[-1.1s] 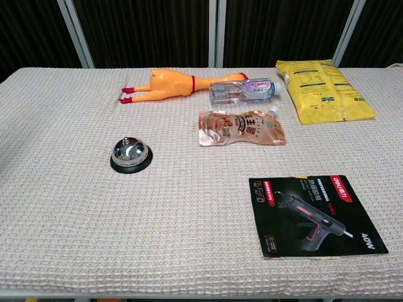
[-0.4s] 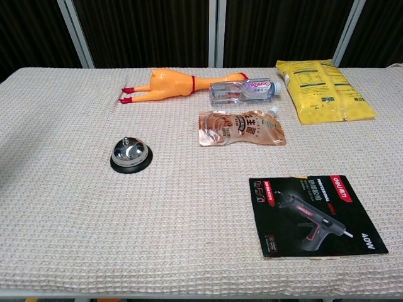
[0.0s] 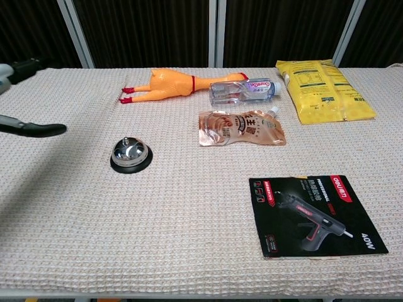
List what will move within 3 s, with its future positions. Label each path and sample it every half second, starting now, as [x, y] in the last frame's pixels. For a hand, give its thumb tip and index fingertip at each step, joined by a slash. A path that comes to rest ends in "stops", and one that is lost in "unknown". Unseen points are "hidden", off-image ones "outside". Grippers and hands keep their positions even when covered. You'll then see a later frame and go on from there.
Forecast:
left robot hand: [65, 128]/[54, 62] [149, 150]/[150, 97] [165, 155]/[164, 112] [167, 172]/[166, 128] [165, 177]/[166, 131] [163, 177]/[165, 132] [137, 129]/[136, 82]

